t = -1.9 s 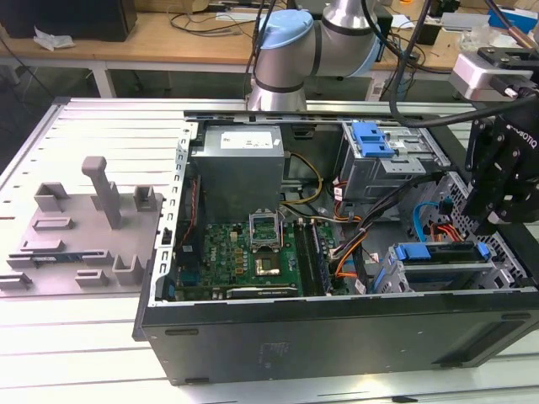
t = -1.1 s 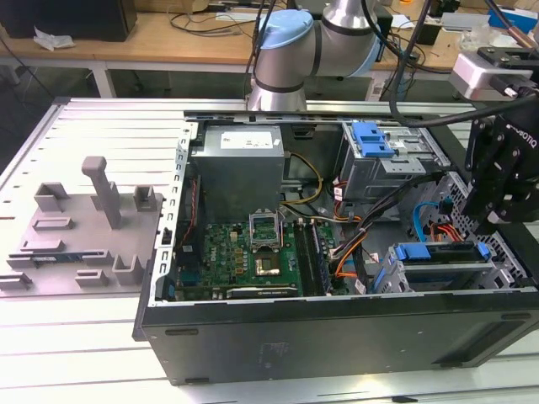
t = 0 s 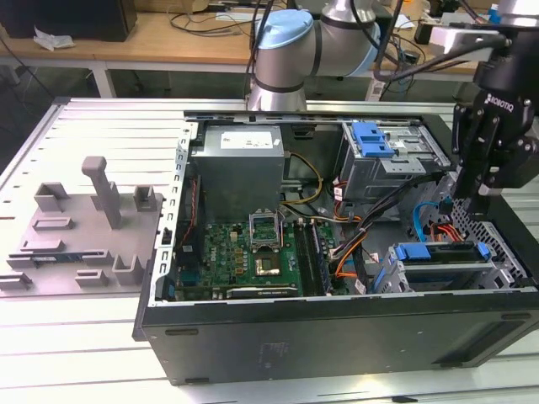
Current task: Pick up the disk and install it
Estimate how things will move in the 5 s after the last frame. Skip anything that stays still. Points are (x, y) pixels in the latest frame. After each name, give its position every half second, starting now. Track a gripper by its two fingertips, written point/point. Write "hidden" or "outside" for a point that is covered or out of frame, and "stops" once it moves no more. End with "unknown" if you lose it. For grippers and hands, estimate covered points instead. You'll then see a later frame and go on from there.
gripper: (464, 197)/(477, 209) (457, 196)/(470, 207) (451, 197)/(464, 208) (446, 198)/(458, 209) (446, 199)/(457, 209) (445, 200)/(457, 210) (446, 202)/(451, 206) (445, 202)/(450, 206) (446, 203)/(449, 205) (451, 214)/(454, 217) (455, 219)/(457, 222)

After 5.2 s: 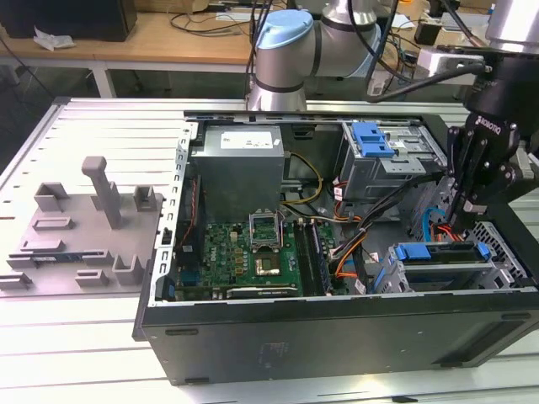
gripper: (459, 221)/(461, 224) (455, 217)/(458, 221) (452, 216)/(454, 219) (452, 216)/(454, 220) (451, 217)/(453, 221) (450, 218)/(453, 222) (450, 222)/(453, 226) (452, 227)/(454, 231) (452, 229)/(455, 233) (453, 231)/(455, 235) (452, 234)/(455, 238)

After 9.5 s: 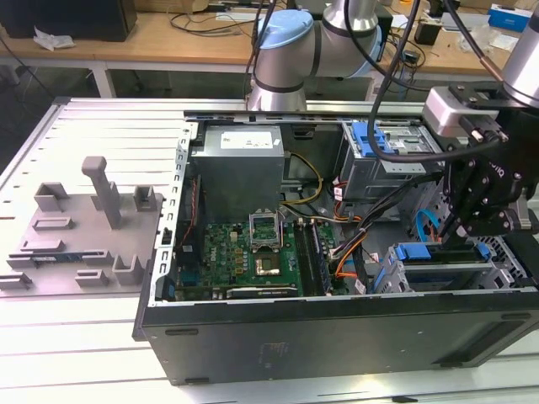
gripper: (451, 237)/(453, 241) (450, 238)/(452, 242) (449, 239)/(452, 243) (447, 242)/(450, 246) (448, 237)/(453, 246) (456, 215)/(468, 232) (469, 207)/(469, 207) stops

